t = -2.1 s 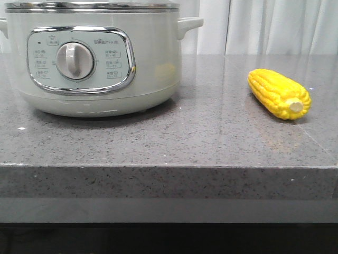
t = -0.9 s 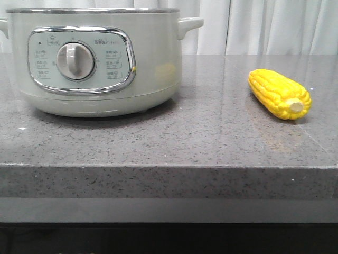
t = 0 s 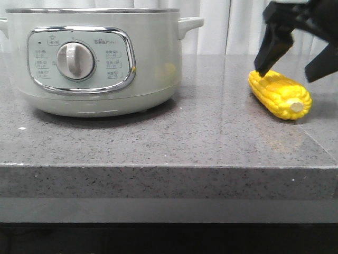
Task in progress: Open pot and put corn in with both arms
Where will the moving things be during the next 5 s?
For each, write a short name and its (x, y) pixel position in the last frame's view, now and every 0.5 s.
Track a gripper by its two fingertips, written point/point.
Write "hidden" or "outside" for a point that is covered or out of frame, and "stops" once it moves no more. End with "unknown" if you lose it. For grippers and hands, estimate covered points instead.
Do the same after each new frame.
yellow corn cob: (278, 94) (279, 43) (252, 3) (139, 0) hidden hidden hidden hidden hidden hidden hidden
glass pot lid with metal rim: hidden hidden hidden hidden hidden hidden hidden hidden (3, 6) hidden (89, 1)
robot's right gripper: (274, 65)/(311, 74) (269, 84)/(291, 89) outside outside (108, 12)/(137, 20) (123, 1)/(126, 2) outside outside outside outside outside

